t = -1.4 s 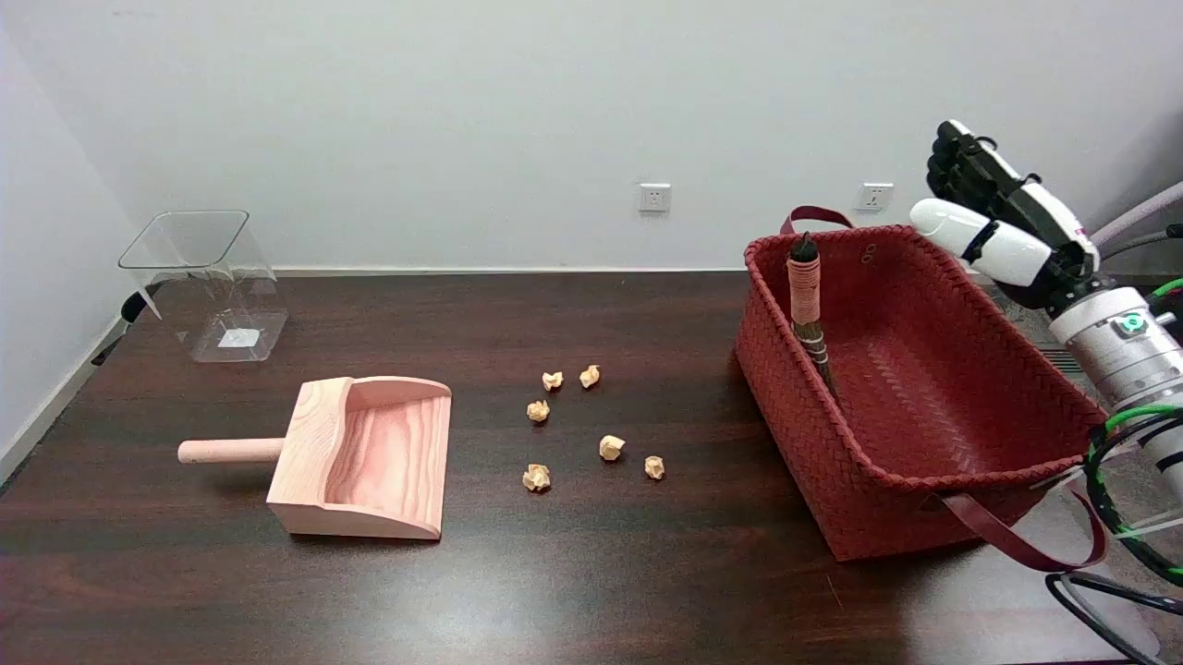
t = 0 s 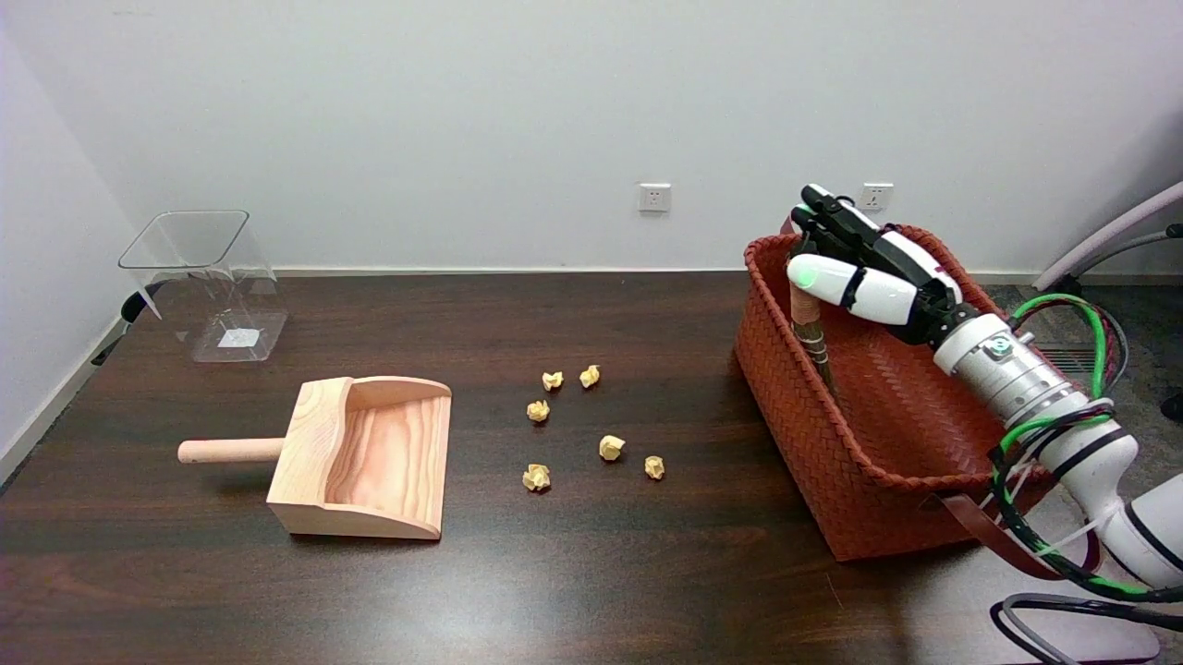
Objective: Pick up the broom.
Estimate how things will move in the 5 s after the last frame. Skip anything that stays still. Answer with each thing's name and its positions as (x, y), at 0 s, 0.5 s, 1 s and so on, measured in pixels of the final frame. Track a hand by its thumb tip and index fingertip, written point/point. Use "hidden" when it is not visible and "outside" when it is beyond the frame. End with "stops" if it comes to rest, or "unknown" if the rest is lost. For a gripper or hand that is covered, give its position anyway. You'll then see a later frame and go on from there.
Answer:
small brown hand broom: (824, 360) (824, 360) (826, 362) (844, 368) (851, 358) (859, 335) (879, 293) (901, 246) (897, 195) (853, 164) (794, 163)
white five-fingered robot hand: (793, 270)/(808, 190) (777, 279)/(777, 211) (766, 290)/(752, 241) (760, 292)/(778, 292) (769, 270)/(796, 291) (786, 243)/(818, 272) (809, 197)/(842, 232) (833, 145)/(866, 186) (833, 85)/(862, 133) (795, 42)/(825, 98) (738, 36)/(772, 98)

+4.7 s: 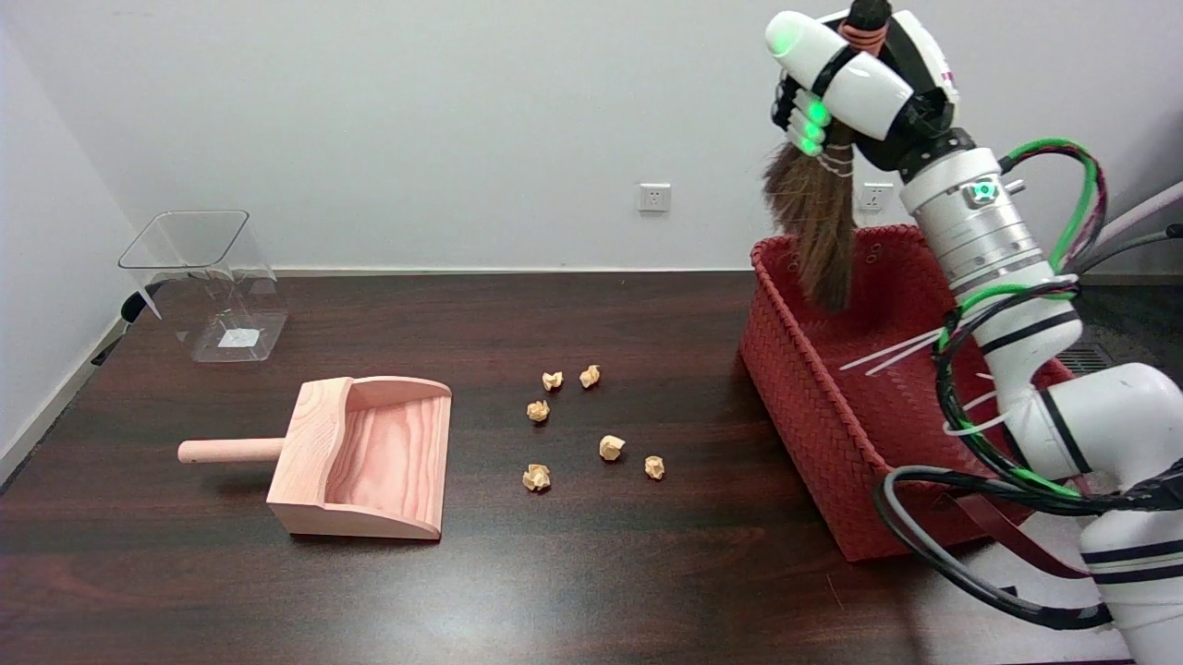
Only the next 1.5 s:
small brown hand broom: (828, 157) (771, 168) (722, 197) (693, 218)
white five-fingered robot hand: (775, 31)/(808, 91) (714, 39)/(748, 103) (652, 78)/(690, 138) (614, 105)/(656, 163)

